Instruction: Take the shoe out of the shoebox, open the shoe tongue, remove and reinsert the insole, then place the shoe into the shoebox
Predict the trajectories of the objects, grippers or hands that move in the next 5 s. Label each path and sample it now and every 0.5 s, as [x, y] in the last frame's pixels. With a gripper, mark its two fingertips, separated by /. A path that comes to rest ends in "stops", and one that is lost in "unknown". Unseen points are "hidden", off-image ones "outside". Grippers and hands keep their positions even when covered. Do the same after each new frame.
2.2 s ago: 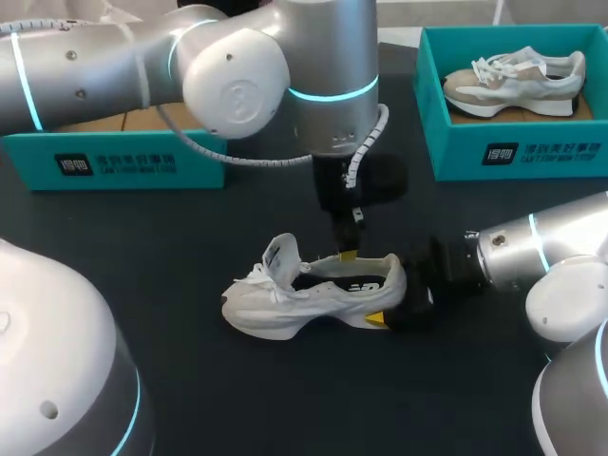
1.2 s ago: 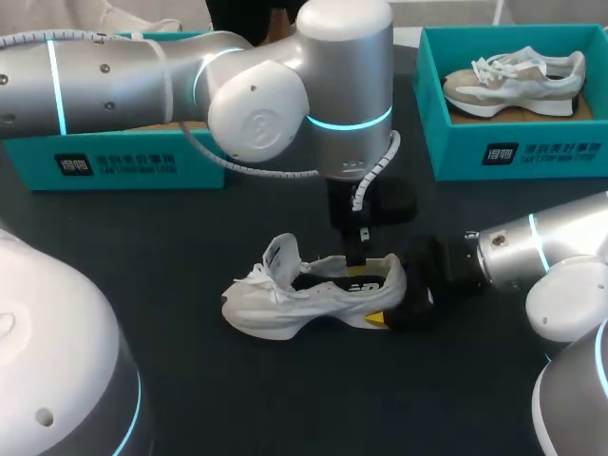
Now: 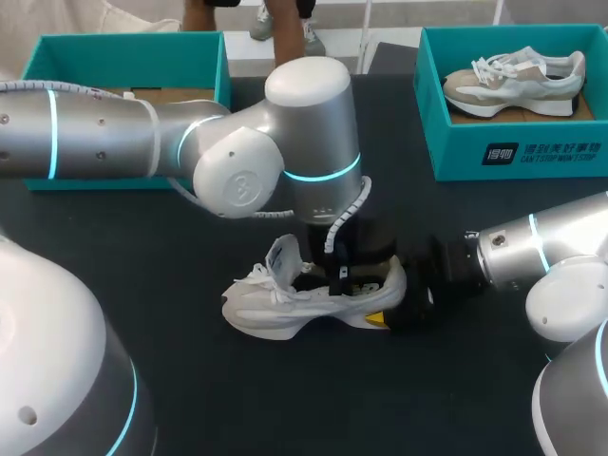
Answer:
black and blue insole: [317, 290] [317, 290] [317, 290] [317, 289] [318, 283] [323, 277] [331, 273] [337, 270] [339, 272] [342, 273] [350, 251]
robot's left gripper: [346, 307]/[346, 308] [345, 302]/[345, 313] [345, 308]/[345, 309] [345, 304]/[345, 305] [336, 286]/[336, 287] [328, 265]/[328, 266] [348, 264]/[348, 265] [361, 262]/[360, 276] [358, 265]/[360, 285] [365, 276]/[365, 279] [366, 253]/[366, 255]

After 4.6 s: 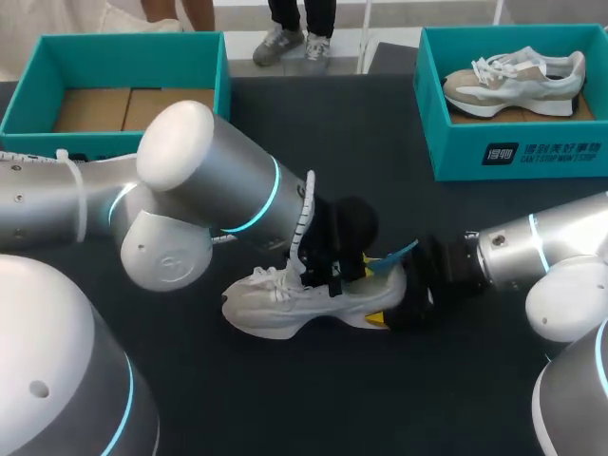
black and blue insole: [342, 274] [352, 245] [343, 214] [328, 183] [314, 152] [327, 123] [342, 126] [354, 150] [358, 166] [358, 171] [357, 171]
robot's left gripper: [367, 275]/[367, 277] [366, 244]/[366, 246] [371, 166]/[371, 167] [321, 120]/[320, 122] [311, 127]/[311, 128] [318, 90]/[318, 91] [338, 81]/[337, 80] [349, 95]/[348, 94] [353, 111]/[352, 110] stops

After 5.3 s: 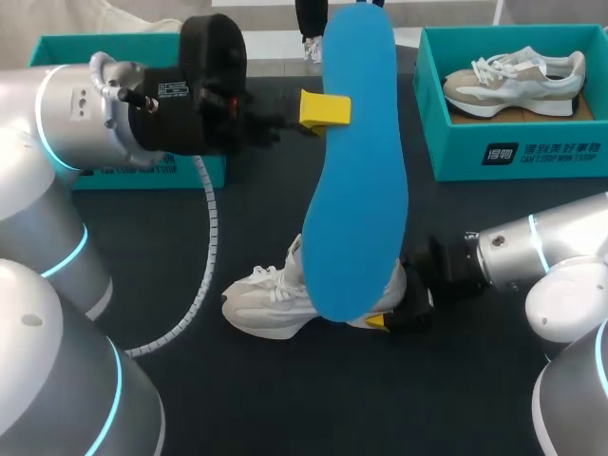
white and beige sneaker: [314, 296] [316, 295] [317, 294] [317, 294] [317, 294] [317, 294] [317, 294] [317, 294] [317, 294] [318, 292] [319, 285]
robot's right gripper: [367, 325]/[366, 284] [372, 325]/[374, 282] [390, 316]/[393, 274] [393, 304]/[398, 262] [392, 301]/[402, 259] [392, 290]/[400, 246] [384, 289]/[388, 244] [371, 290]/[374, 245] [344, 281]/[345, 243] [341, 288]/[342, 276] [348, 285]/[348, 284]

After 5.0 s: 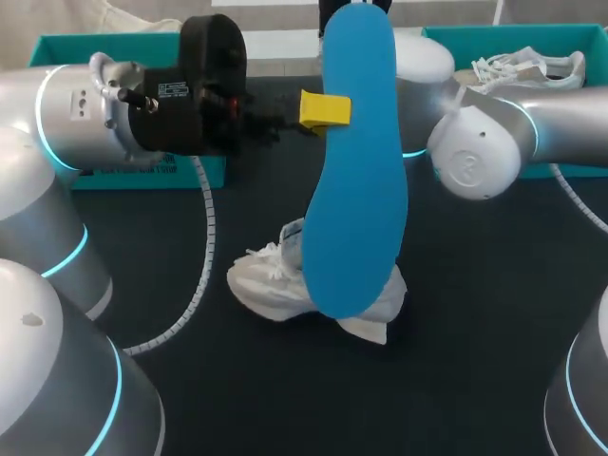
white and beige sneaker: [319, 285] [334, 271] [341, 269] [345, 270] [346, 275] stops
robot's right gripper: [348, 285]/[348, 284] [365, 278]/[366, 277] [367, 280]/[368, 280] [369, 290]/[371, 290] [368, 297]/[369, 297] [358, 297]/[369, 298] [348, 286]/[391, 287] [350, 255]/[389, 267] [348, 221]/[372, 249] [385, 188]/[387, 223] [388, 193]/[391, 228]

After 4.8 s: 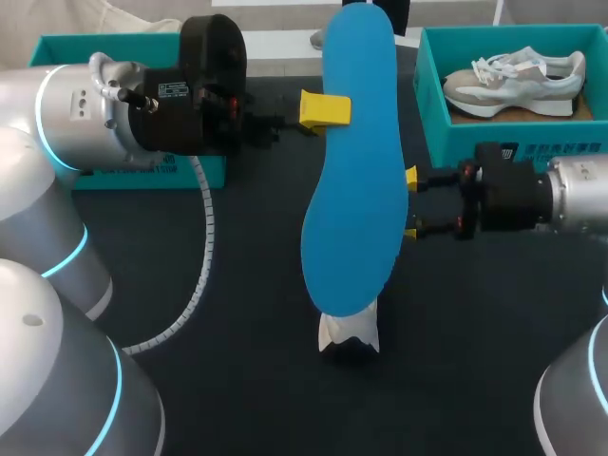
black and blue insole: [357, 169] [333, 179] [308, 190] [303, 182] [296, 192] [296, 213] [304, 226] [318, 232] [331, 239] [340, 240] [344, 242]
robot's left gripper: [352, 116]/[350, 115] [357, 143]/[356, 142] [304, 185]/[303, 187] [293, 180]/[292, 183] [291, 189]/[290, 193] [280, 231]/[279, 234] [280, 240]/[280, 241] [283, 251]/[282, 253] [316, 265]/[315, 266] [332, 263]/[332, 264] [320, 255]/[318, 267]
robot's right gripper: [387, 192]/[390, 227] [389, 193]/[391, 228] [388, 192]/[391, 228] [389, 192]/[391, 228] [389, 192]/[391, 227] [389, 192]/[391, 227] [390, 189]/[391, 225] [369, 203]/[369, 240] [343, 208]/[343, 229] [341, 216]/[341, 226] [348, 224]/[348, 226]

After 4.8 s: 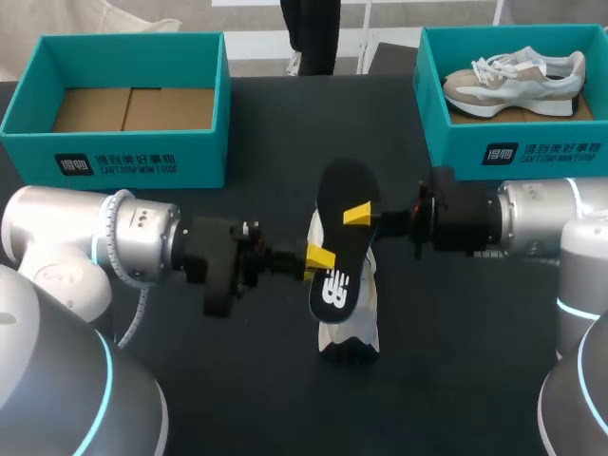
black and blue insole: [344, 239] [345, 246] [346, 253] [344, 255] [341, 255] [339, 252] [338, 250] [338, 250] [341, 250] [347, 250] [347, 250]
robot's left gripper: [333, 267]/[333, 269] [296, 215]/[288, 249] [315, 190]/[279, 232] [325, 192]/[272, 222] [334, 192]/[273, 213] [364, 179]/[300, 196] [372, 185]/[309, 196] [375, 184]/[312, 192] [363, 181]/[300, 196] [318, 183]/[260, 208] [297, 190]/[252, 218]
robot's right gripper: [343, 225]/[343, 227] [355, 231]/[355, 233] [346, 239]/[346, 241] [340, 239]/[340, 240] [338, 237]/[338, 239] [336, 235]/[336, 237] [336, 233]/[336, 235] [336, 233]/[336, 235] [339, 233]/[339, 235] [345, 232]/[345, 234] [345, 234]/[346, 235]

